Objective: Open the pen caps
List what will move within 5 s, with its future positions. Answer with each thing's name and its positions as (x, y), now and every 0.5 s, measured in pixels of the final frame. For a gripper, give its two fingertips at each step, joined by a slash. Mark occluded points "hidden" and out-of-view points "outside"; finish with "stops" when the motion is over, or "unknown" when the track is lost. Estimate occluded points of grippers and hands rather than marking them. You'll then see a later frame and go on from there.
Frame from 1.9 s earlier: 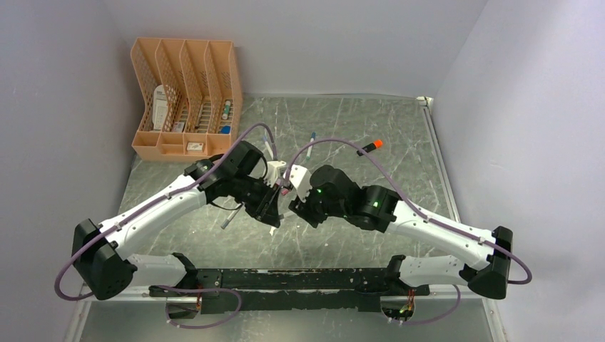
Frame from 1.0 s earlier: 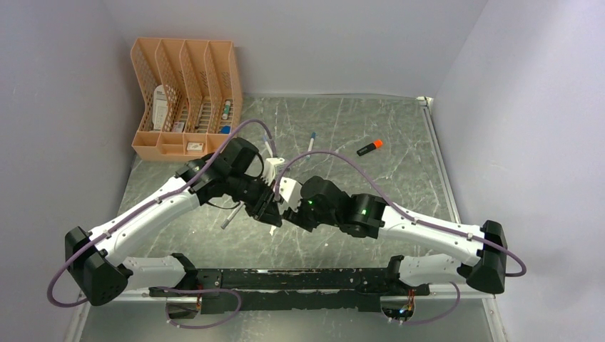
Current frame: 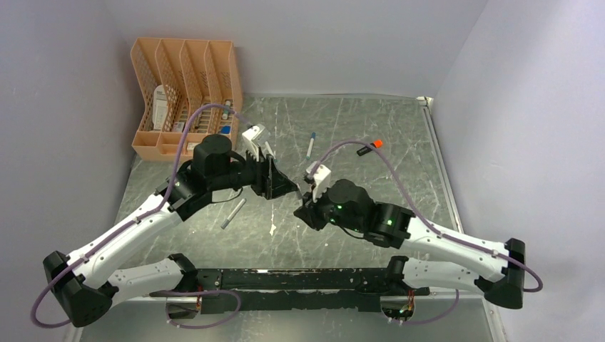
white pen with tan end: (301, 195) (301, 197) (301, 197) (298, 202) (299, 205) (300, 207) (300, 207) (297, 242) (308, 210) (311, 197) (307, 198)
dark grey pen cap: (298, 186) (301, 186) (301, 184) (299, 185) (300, 185) (301, 186) (303, 185) hidden hidden hidden (268, 184)
robot's left gripper: (287, 178)/(297, 186) (292, 178)/(300, 185) (293, 175)/(301, 181) (298, 178)/(302, 182) (303, 181)/(304, 181) (304, 182)/(304, 183) (306, 182)/(306, 182) (303, 155)/(303, 155) (286, 142)/(286, 142) (268, 176)/(269, 176) (265, 182)/(267, 182)
robot's right gripper: (295, 211)/(298, 208) (292, 208)/(294, 206) (290, 207)/(291, 206) (287, 209)/(288, 207) (288, 208)/(290, 207) (296, 202)/(299, 200) (297, 202)/(299, 201) (295, 235)/(296, 234) (304, 205)/(307, 205) (309, 189)/(312, 189) (304, 192)/(307, 191)

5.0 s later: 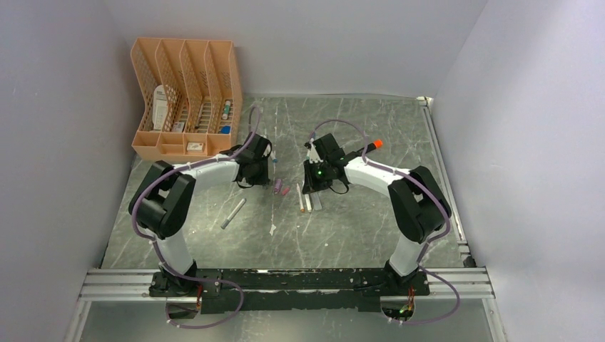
white pen with grey end: (233, 214) (233, 214) (233, 214) (233, 214) (233, 214) (235, 213) (249, 213) (262, 212) (286, 200) stops
robot's left gripper: (265, 182)/(267, 182) (261, 182)/(270, 182) (253, 174)/(267, 169) (246, 191)/(254, 171) (240, 207)/(242, 188) (234, 219)/(235, 205) (235, 214)/(236, 211) (257, 206)/(259, 204) (282, 197)/(284, 196) stops
robot's right gripper: (304, 192)/(307, 191) (303, 191)/(309, 190) (300, 182)/(311, 180) (302, 183)/(313, 180) (303, 188)/(314, 185) (301, 191)/(312, 188) (301, 192)/(312, 190) (294, 199)/(302, 196) (286, 206)/(296, 202) stops

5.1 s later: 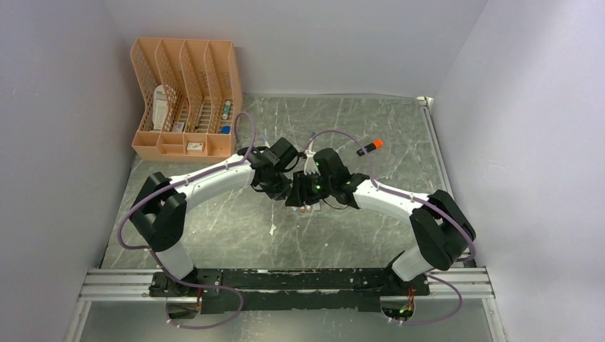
white pen with grey end: (288, 199) (296, 197) (303, 196) (315, 193) (313, 190) (312, 194) (307, 195) (303, 197) (304, 198) (307, 206) (310, 218)
grey pen cap: hidden hidden hidden (312, 180) (310, 177) (310, 179) (305, 180) (302, 181) (302, 181) (301, 171) (296, 143)
robot's left gripper: (287, 197)/(289, 196) (293, 195)/(294, 194) (302, 190)/(309, 184) (293, 176)/(312, 168) (298, 179)/(309, 176) (292, 175)/(300, 174) (298, 177)/(306, 176) (303, 178)/(303, 178) (304, 178)/(304, 178) (304, 179)/(304, 179) (310, 172)/(310, 172)
robot's right gripper: (286, 203)/(292, 201) (291, 203)/(294, 202) (300, 201)/(303, 200) (313, 203)/(316, 203) (310, 204)/(311, 202) (308, 203)/(310, 202) (302, 208)/(304, 207) (301, 207)/(302, 206) (301, 203)/(305, 201) (302, 200)/(303, 199) (308, 200)/(309, 199)

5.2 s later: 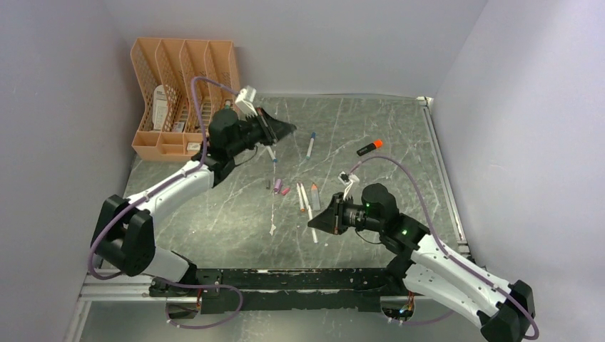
white pen with grey end: (312, 224) (321, 209) (328, 195) (326, 194) stops
grey pen cap: (294, 129) (277, 149) (266, 172) (265, 174) (265, 176) (265, 179) stops
robot's left gripper: (296, 128)/(296, 128) (276, 146)/(277, 146) (265, 169)/(265, 169) (266, 173)/(266, 173) (266, 174)/(266, 174) (264, 175)/(264, 175) (261, 179)/(266, 179) (253, 176)/(271, 175) (248, 165)/(271, 164) (248, 172)/(271, 171) (249, 174)/(272, 173)
robot's right gripper: (310, 222)/(311, 222) (320, 208)/(322, 208) (327, 192)/(328, 192) (319, 190)/(322, 190) (317, 191)/(323, 191) (317, 182)/(325, 182) (318, 185)/(327, 185) (319, 164)/(330, 164) (308, 142)/(321, 143) (311, 143)/(323, 144) (314, 145)/(317, 145)

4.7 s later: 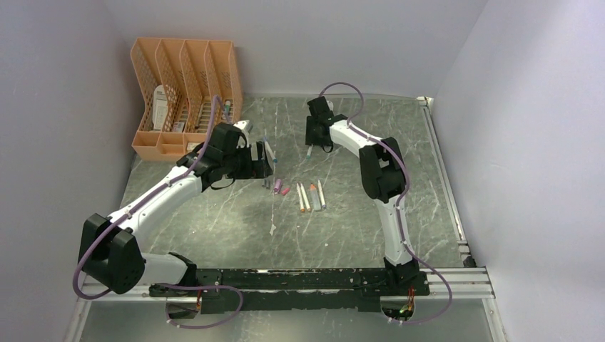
white pen with teal tip: (311, 145) (316, 152) (319, 159) (315, 179) (313, 185) (311, 189) (309, 190) (309, 206) (313, 224) (325, 202) (328, 193)
teal blue pen cap: hidden hidden (314, 145) (309, 163) (308, 169) (307, 172) hidden hidden hidden hidden hidden
robot's left gripper: (248, 173)/(272, 172) (253, 175)/(275, 175) (274, 172)/(290, 168) (303, 174)/(314, 171) (304, 168)/(313, 166) (312, 169)/(312, 169) (311, 171)/(311, 171) (312, 170)/(313, 170) (276, 119)/(277, 119) (259, 159)/(260, 159) (256, 171)/(258, 170)
robot's right gripper: (310, 144)/(321, 145) (316, 152)/(317, 152) (318, 158)/(319, 157) (313, 178)/(315, 178) (310, 182)/(311, 182) (311, 184)/(313, 183) (305, 184)/(311, 183) (308, 192)/(309, 191) (311, 219)/(312, 219) (334, 198)/(335, 198) (326, 185)/(327, 185)

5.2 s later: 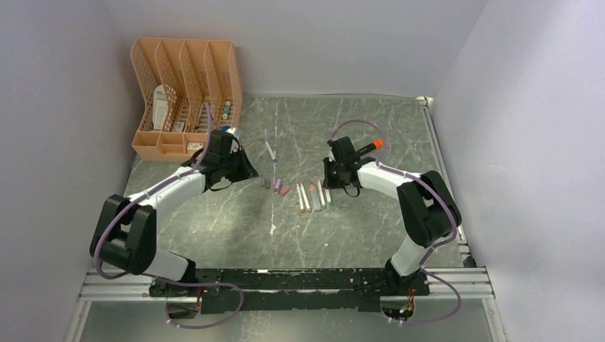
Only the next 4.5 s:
white pen with light blue cap: (269, 149) (269, 149) (269, 149) (269, 149) (269, 149) (269, 149) (276, 147) (299, 143) (307, 166) (311, 176)
robot's left gripper: (256, 175)/(257, 174) (259, 177)/(260, 176) (259, 183)/(264, 183) (248, 179)/(269, 176) (233, 162)/(257, 158) (230, 166)/(254, 161) (231, 170)/(254, 165) (235, 168)/(258, 163) (269, 162)/(284, 158) (298, 167)/(310, 166)
robot's right gripper: (324, 186)/(328, 185) (322, 186)/(329, 186) (321, 180)/(331, 179) (299, 156)/(314, 154) (270, 152)/(283, 148) (269, 149)/(278, 146) (272, 154)/(273, 153) (297, 140)/(298, 140) (311, 174)/(312, 174) (311, 177)/(312, 176)

